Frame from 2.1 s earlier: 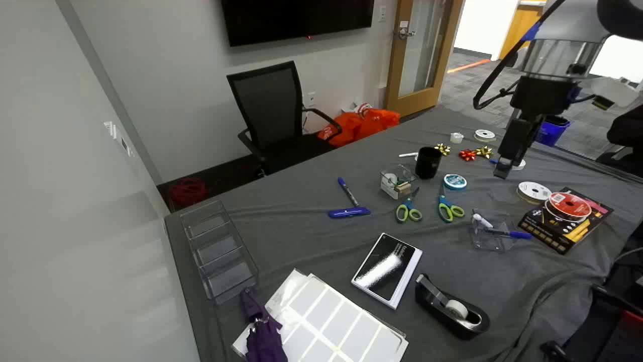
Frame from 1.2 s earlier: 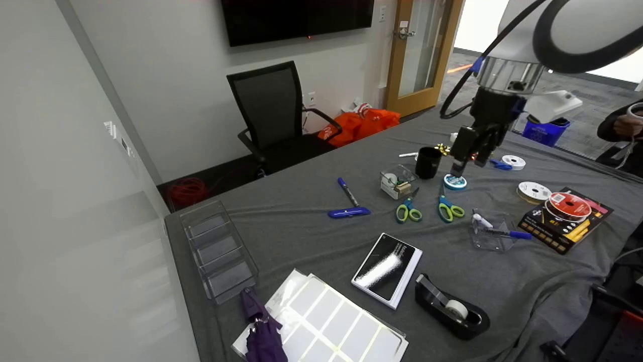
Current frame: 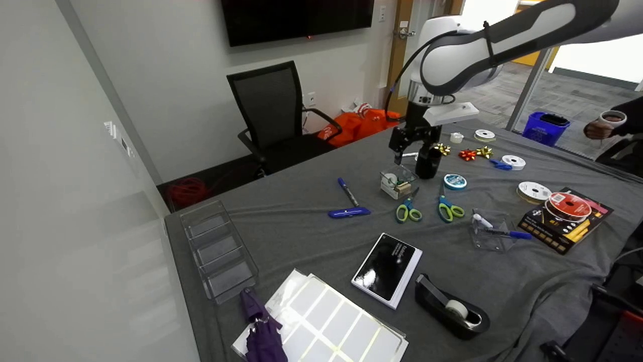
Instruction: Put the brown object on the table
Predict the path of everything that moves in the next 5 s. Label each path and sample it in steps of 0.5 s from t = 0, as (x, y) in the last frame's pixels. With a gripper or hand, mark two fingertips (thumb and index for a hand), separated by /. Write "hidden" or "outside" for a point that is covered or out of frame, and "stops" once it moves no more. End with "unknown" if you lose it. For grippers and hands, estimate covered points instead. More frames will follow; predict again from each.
human hand: (602, 124)/(590, 129) (591, 128)/(580, 133) (618, 113)/(607, 118) (636, 104)/(628, 108) (628, 109)/(622, 113) outside outside outside outside outside outside
gripper: (422, 156)/(399, 162) (421, 151)/(402, 158) (415, 149)/(397, 157) (415, 153)/(396, 160) (411, 167)/(394, 173) (409, 170)/(394, 175) (410, 174)/(395, 180) (411, 176)/(395, 183) (411, 177)/(394, 184) (411, 182)/(398, 188) (412, 180)/(398, 188)

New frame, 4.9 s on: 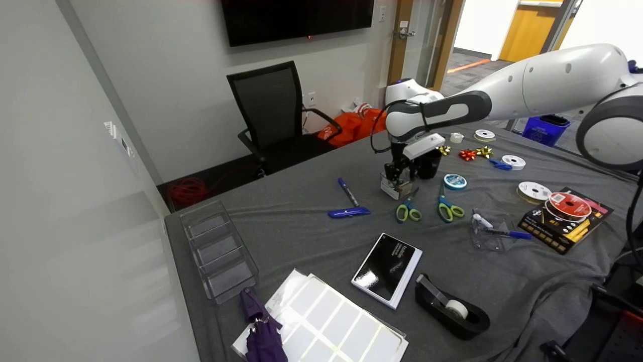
small brown wooden block: (404, 188) (405, 188) (406, 186) (406, 181) (417, 170) (431, 158) (445, 158) (458, 164) (471, 170) (478, 176) (481, 180)
gripper: (412, 180)/(398, 188) (411, 184)/(401, 190) (412, 184)/(401, 190) (411, 177)/(400, 183) (410, 170)/(399, 175) (431, 150)/(422, 154) (456, 151)/(451, 156) (466, 161)/(464, 169) (471, 165)/(471, 173) (479, 172)/(480, 181) (484, 177)/(486, 186)

